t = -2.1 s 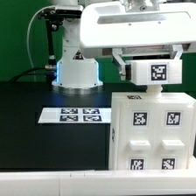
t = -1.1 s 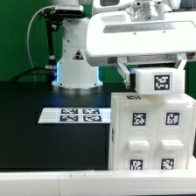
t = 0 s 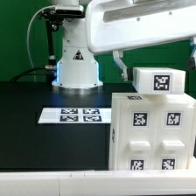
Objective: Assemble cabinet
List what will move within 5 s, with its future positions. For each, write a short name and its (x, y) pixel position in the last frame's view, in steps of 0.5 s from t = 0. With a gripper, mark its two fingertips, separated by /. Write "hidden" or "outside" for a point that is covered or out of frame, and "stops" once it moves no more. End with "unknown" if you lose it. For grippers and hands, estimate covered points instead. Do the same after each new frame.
white cabinet top with screw: (159, 81) (159, 81) (152, 81) (156, 81) stops
gripper: (133, 79)/(187, 71) (129, 89)/(182, 82) (136, 88)/(173, 84) (146, 84)/(175, 85) (148, 84)/(168, 86) (149, 85)/(157, 90) (145, 58)/(177, 61) (139, 59)/(193, 57) (138, 64)/(192, 60) (143, 61)/(182, 54) (153, 70)/(165, 62)

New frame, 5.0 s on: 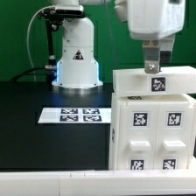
white cabinet top with screw: (157, 81) (157, 81) (158, 81) (160, 83) (161, 84) (159, 84) (158, 84) (157, 85) (155, 86) stops
gripper: (153, 70)/(165, 62) (154, 78)/(158, 68) (151, 86)/(158, 78) (141, 85)/(167, 80) (137, 83)/(174, 82) (138, 83)/(173, 84) (143, 83)/(166, 86) (154, 87)/(159, 90) (159, 89)/(155, 93) (150, 66)/(171, 66) (137, 63)/(188, 61)

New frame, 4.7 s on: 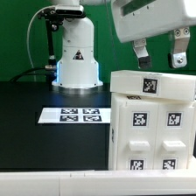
white cabinet top with screw: (154, 85) (154, 85) (154, 85) (154, 85) (152, 85) (150, 83) stops
white cabinet body with doors: (152, 136) (152, 136) (152, 136) (151, 136) (149, 135) (148, 134) stops
gripper: (145, 68)/(175, 67) (134, 63)/(188, 60) (138, 65)/(184, 62) (146, 74)/(169, 68) (148, 77)/(165, 73) (154, 74)/(157, 74) (149, 69)/(150, 69) (149, 61)/(161, 60) (149, 74)/(172, 70) (144, 87)/(170, 81) (143, 86)/(169, 84)

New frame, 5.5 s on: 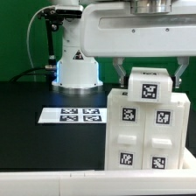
white cabinet top with screw: (150, 86) (152, 86) (156, 87) (157, 88) stops
white cabinet body with doors: (146, 133) (150, 134) (153, 136) stops
gripper: (131, 86)/(168, 87) (131, 85)/(166, 88) (144, 86)/(157, 90) (151, 86)/(146, 92) (151, 82)/(151, 87) (141, 73)/(171, 75) (140, 65)/(193, 60) (140, 69)/(189, 64) (145, 72)/(179, 67) (153, 71)/(170, 67) (163, 85)/(159, 79)

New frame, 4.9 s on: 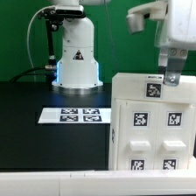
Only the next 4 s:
gripper: (169, 84)/(162, 78) (141, 86)/(150, 79) (139, 83)/(154, 80) (133, 81)/(167, 82) (134, 78)/(174, 81) (146, 83)/(180, 86) (152, 84)/(174, 88) (160, 84)/(168, 88) (163, 74)/(180, 79)

